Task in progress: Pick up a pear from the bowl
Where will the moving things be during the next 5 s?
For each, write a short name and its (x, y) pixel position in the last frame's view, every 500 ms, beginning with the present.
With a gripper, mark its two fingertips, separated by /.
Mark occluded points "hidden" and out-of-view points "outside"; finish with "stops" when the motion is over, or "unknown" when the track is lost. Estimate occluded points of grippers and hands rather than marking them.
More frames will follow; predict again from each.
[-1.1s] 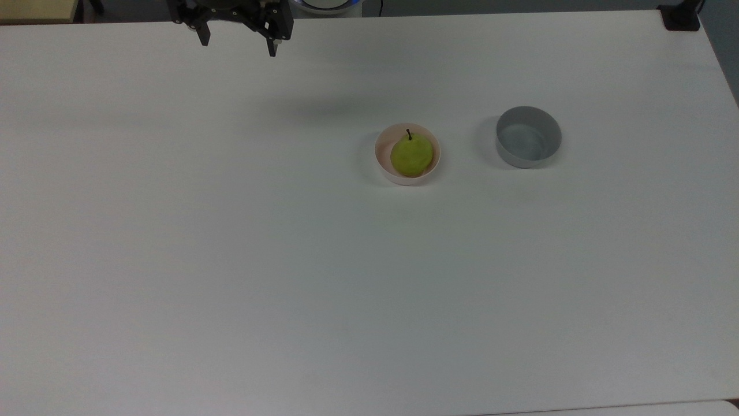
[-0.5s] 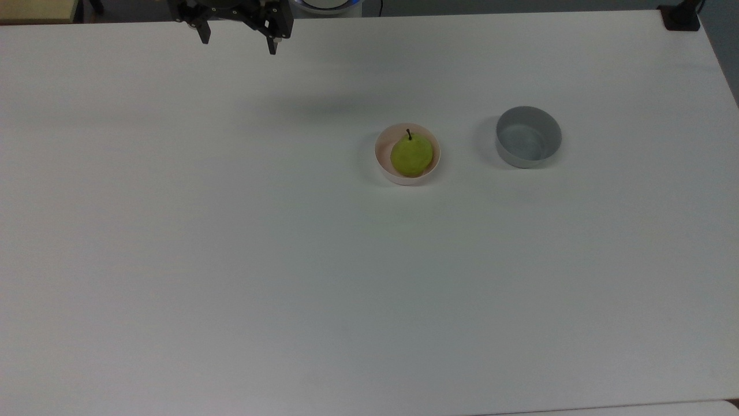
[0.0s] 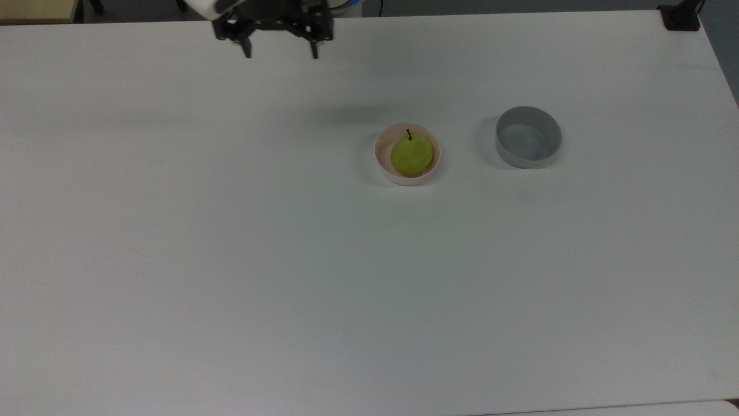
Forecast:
green pear: (412, 155) (412, 155) (412, 155) (411, 155) (408, 156) (410, 145) (392, 118) (336, 99) (255, 103) (260, 137) (272, 157)
gripper: (251, 52)/(311, 53) (353, 65)/(412, 54) (392, 133)/(439, 120) (386, 154)/(428, 142) (390, 155)/(425, 144) (391, 153)/(427, 142) (386, 103)/(428, 94) (315, 94)/(361, 86) (229, 96)/(276, 91) (239, 132)/(282, 127) (252, 151)/(293, 144)

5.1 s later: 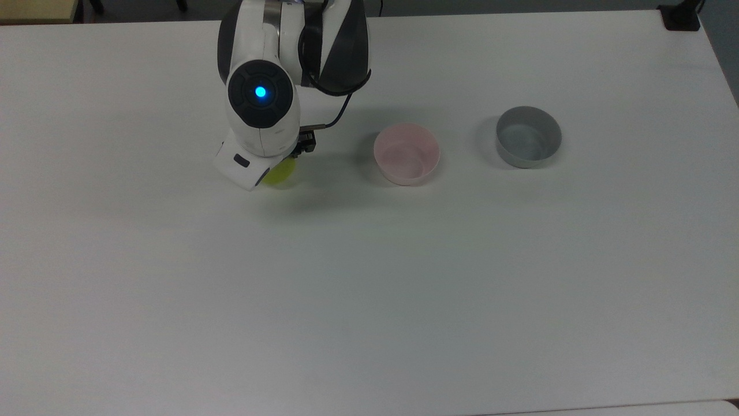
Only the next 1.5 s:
gripper: (254, 157)/(294, 151) (250, 160)/(298, 154) (235, 139)/(289, 133) (201, 78)/(262, 79)

